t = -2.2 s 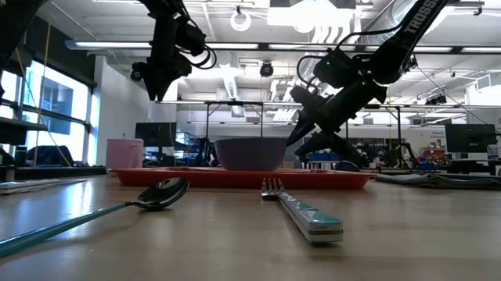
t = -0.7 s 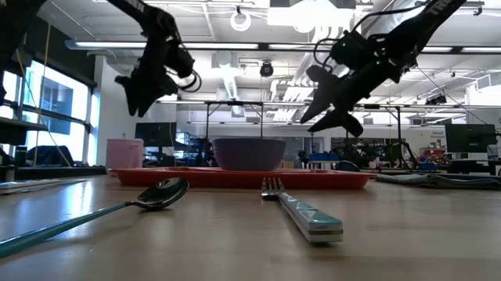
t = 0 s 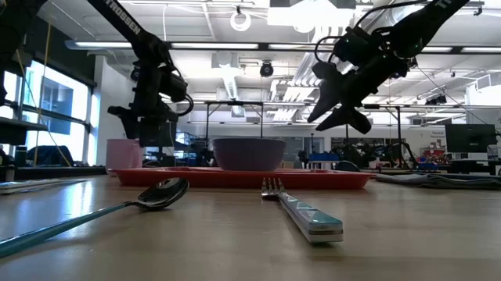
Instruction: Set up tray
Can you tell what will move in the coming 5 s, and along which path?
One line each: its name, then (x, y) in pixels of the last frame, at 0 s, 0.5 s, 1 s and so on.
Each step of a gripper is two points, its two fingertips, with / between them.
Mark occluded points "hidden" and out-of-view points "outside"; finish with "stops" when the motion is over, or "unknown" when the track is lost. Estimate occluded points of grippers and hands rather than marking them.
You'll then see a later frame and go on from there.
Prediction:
pink mug: (124, 157) (126, 152) (151, 134) (179, 150) (182, 155) stops
robot's left gripper: (131, 145)/(143, 147) (133, 146)/(134, 147) (161, 123)/(163, 122) (184, 138)/(185, 138) (186, 143)/(187, 142) (183, 142)/(186, 143) (183, 125)/(188, 124) (185, 94)/(192, 93) (205, 53)/(216, 47) outside outside
robot's right gripper: (309, 122)/(315, 130) (309, 123)/(316, 131) (310, 124)/(316, 132) (310, 123)/(316, 131) (309, 122)/(316, 131) (310, 122)/(316, 131) (310, 123)/(316, 131) (315, 118)/(321, 128) (344, 133)/(352, 139) (329, 152)/(338, 158) (317, 170)/(328, 175)

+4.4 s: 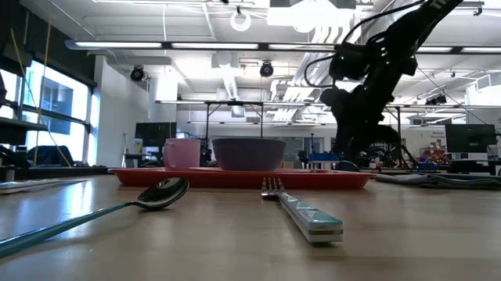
purple bowl: (249, 155) (248, 155) (246, 155) (244, 155) (242, 155) (242, 155) (242, 155) (242, 155) (238, 155) (229, 154) (225, 154)
red plate: (254, 171) (252, 171) (250, 171) (248, 171) (245, 171) (245, 171) (245, 171) (245, 171) (241, 171) (232, 171) (228, 171)
robot's left gripper: (225, 6)/outside outside outside outside outside outside outside outside stops
robot's right gripper: (336, 154)/(345, 160) (318, 163)/(328, 168) (311, 172)/(322, 177) (306, 170)/(316, 176) (297, 161)/(307, 168) (303, 134)/(309, 136) (299, 167)/(300, 168) (304, 172)/(304, 172) (300, 175)/(300, 175) (297, 175)/(297, 175) (290, 173)/(290, 173)

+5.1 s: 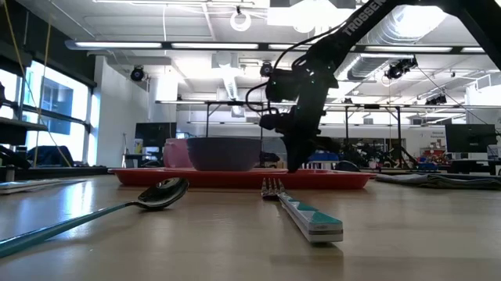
grey cloth napkin: (440, 181) (440, 181) (440, 181) (440, 181) (440, 181) (440, 181) (440, 181) (441, 181) (429, 180) (413, 180) (403, 179)
robot's right gripper: (291, 173)/(291, 173) (292, 172)/(292, 172) (287, 170)/(287, 170) (333, 155)/(333, 155) (367, 151)/(372, 150) (383, 172)/(398, 169) (384, 183)/(392, 181) (392, 180)/(393, 180) (376, 176)/(377, 176) (355, 168)/(356, 168) (360, 161)/(361, 161)

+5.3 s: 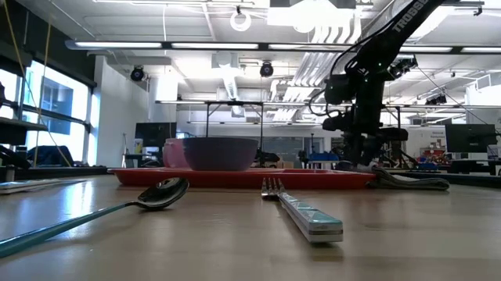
grey cloth napkin: (397, 178) (398, 178) (398, 178) (399, 178) (400, 178) (401, 179) (402, 179) (403, 178) (399, 169) (390, 159) (364, 147)
robot's right gripper: (357, 167)/(365, 168) (371, 155)/(392, 158) (394, 170)/(412, 174) (395, 179)/(413, 184) (395, 179)/(408, 183) (392, 175)/(407, 179) (384, 188)/(398, 191) (376, 181)/(387, 186) (388, 176)/(390, 177) (374, 132)/(374, 132) (335, 76)/(335, 76)

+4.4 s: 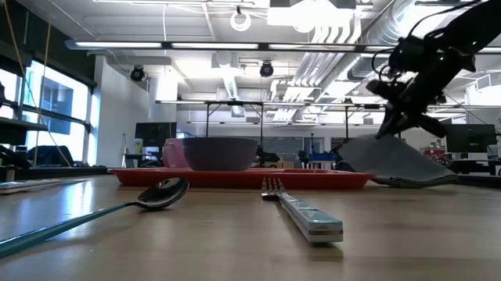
grey cloth napkin: (395, 162) (369, 149) (343, 136) (322, 131) (320, 152) (320, 161) (325, 165) (324, 168) (324, 171) stops
robot's right gripper: (378, 140)/(379, 140) (340, 86)/(340, 87) (331, 74)/(331, 74) (304, 78)/(304, 78) (316, 131)/(316, 131) (321, 145)/(321, 145) (319, 147)/(322, 150) (325, 156)/(329, 159) (313, 132)/(327, 144) (318, 172)/(329, 179) (316, 169)/(322, 171)

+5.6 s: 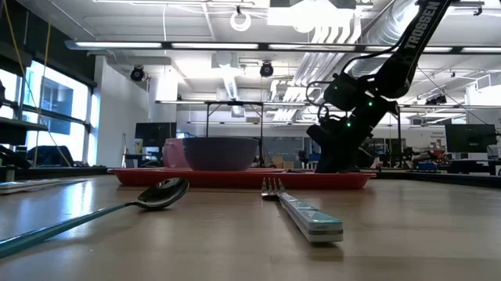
robot's right gripper: (317, 176)/(322, 178) (302, 140)/(310, 144) (330, 129)/(338, 134) (325, 161)/(330, 163) (331, 183)/(331, 183) (336, 183)/(336, 183) (337, 184)/(337, 184) (332, 171)/(337, 172) (312, 115)/(321, 122) (297, 94)/(303, 100) (335, 88)/(338, 91)

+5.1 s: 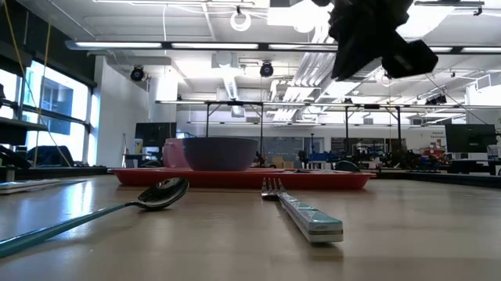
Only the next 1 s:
robot's right gripper: (336, 80)/(339, 82) (315, 67)/(315, 67) (270, 127)/(299, 139)

